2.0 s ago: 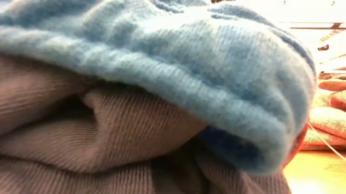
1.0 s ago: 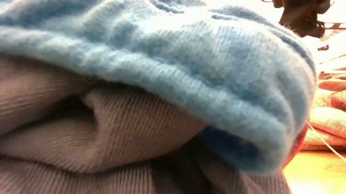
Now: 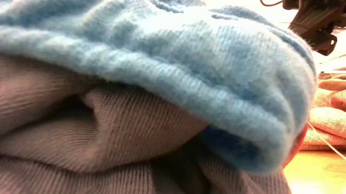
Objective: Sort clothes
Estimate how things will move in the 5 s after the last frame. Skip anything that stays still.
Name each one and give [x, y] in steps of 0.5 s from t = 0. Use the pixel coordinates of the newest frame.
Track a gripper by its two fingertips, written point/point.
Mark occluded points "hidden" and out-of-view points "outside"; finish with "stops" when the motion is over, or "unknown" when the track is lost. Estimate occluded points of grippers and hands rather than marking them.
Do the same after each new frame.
robot's left gripper: [70, 58]/[61, 50] [74, 70]/[67, 61] [91, 92]/[86, 89] [91, 132]/[91, 132] [145, 27]/[145, 27] outside outside outside outside [174, 53]/[174, 53] [176, 63]/[179, 64]
robot's right gripper: [279, 49]/[280, 61] [279, 48]/[280, 61] [278, 45]/[278, 58] [276, 41]/[276, 55] [277, 42]/[276, 56] [277, 42]/[276, 56] [280, 54]/[279, 66] [278, 62]/[279, 72] [277, 58]/[278, 70] stops

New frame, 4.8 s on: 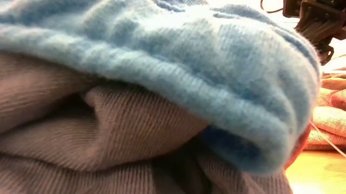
robot's left gripper: [177, 63]/[178, 64] [176, 57]/[178, 60] [167, 16]/[170, 13] outside [134, 5]/[144, 2] [123, 47]/[136, 45] [136, 59]/[137, 59] [161, 13]/[161, 13] outside [166, 15]/[167, 15] [163, 29]/[169, 28]

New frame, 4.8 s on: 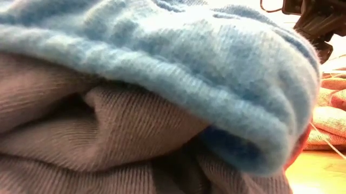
robot's left gripper: [166, 24]/[171, 23] [161, 27]/[167, 26] [160, 31]/[164, 28] [155, 25]/[160, 22] [144, 1]/outside [148, 51]/[153, 48] [138, 68]/[141, 65] [150, 71]/[154, 68] [176, 70]/[181, 66] [213, 42]/[214, 41] outside

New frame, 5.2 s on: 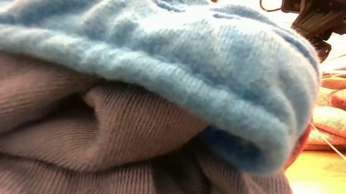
light blue sweater: [183, 67] [183, 67] [183, 67] [183, 67] [183, 67] [183, 67] [183, 67] [183, 67] [183, 67] [184, 68] [198, 75]
robot's left gripper: outside outside [190, 3]/[190, 3] [202, 48]/[203, 48] [197, 55]/[202, 53] [183, 39]/[187, 36] outside outside outside [157, 39]/[151, 25] [159, 90]/[152, 78]
robot's right gripper: [278, 51]/[276, 64] [278, 51]/[276, 65] [278, 51]/[276, 65] [278, 51]/[276, 65] [278, 51]/[276, 65] [279, 51]/[276, 64] [279, 50]/[277, 64] [279, 47]/[276, 62] [278, 43]/[275, 59] [281, 38]/[277, 56] [281, 38]/[277, 56]

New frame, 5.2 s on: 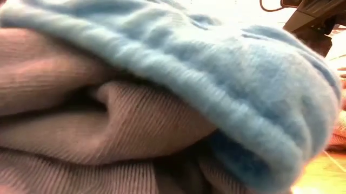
light blue sweater: [208, 78] [232, 70] [205, 34] hidden hidden hidden hidden hidden hidden hidden hidden
gray ribbed sweater: [118, 123] [120, 110] [122, 103] stops
red garment: hidden [261, 130] [258, 116] [259, 107] [264, 108] stops
robot's left gripper: [167, 96]/[163, 87] [189, 72]/[189, 71] outside outside outside [174, 13]/[174, 13] [172, 47]/[172, 47] [175, 46]/[177, 44] [170, 40]/[174, 35] [132, 12]/[132, 3] [109, 35]/[106, 22]
robot's right gripper: [281, 38]/[277, 56] [281, 38]/[277, 56] [281, 38]/[277, 56] [280, 37]/[276, 55] [280, 36]/[276, 54] [280, 38]/[276, 55] [281, 38]/[276, 55] [279, 40]/[275, 57] [279, 40]/[275, 57] [280, 40]/[276, 57] [277, 49]/[273, 63]

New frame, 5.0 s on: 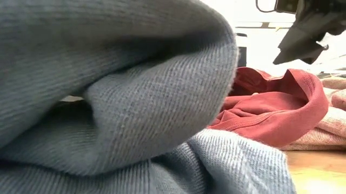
beige garment: [335, 85] [335, 85] [335, 85] [335, 82] [332, 63] hidden hidden hidden hidden hidden hidden
robot's left gripper: [109, 36]/[105, 23] [107, 38]/[102, 26] [105, 31]/[98, 18] [105, 49]/[98, 38] [105, 50]/[98, 40] [111, 50]/[106, 41] [111, 50]/[107, 41] [111, 50]/[107, 41] [111, 50]/[107, 41] [112, 49]/[107, 40] [113, 46]/[108, 37]
robot's right gripper: [279, 52]/[275, 66] [321, 33]/[313, 47] outside outside outside outside outside outside outside outside [190, 39]/[190, 39]

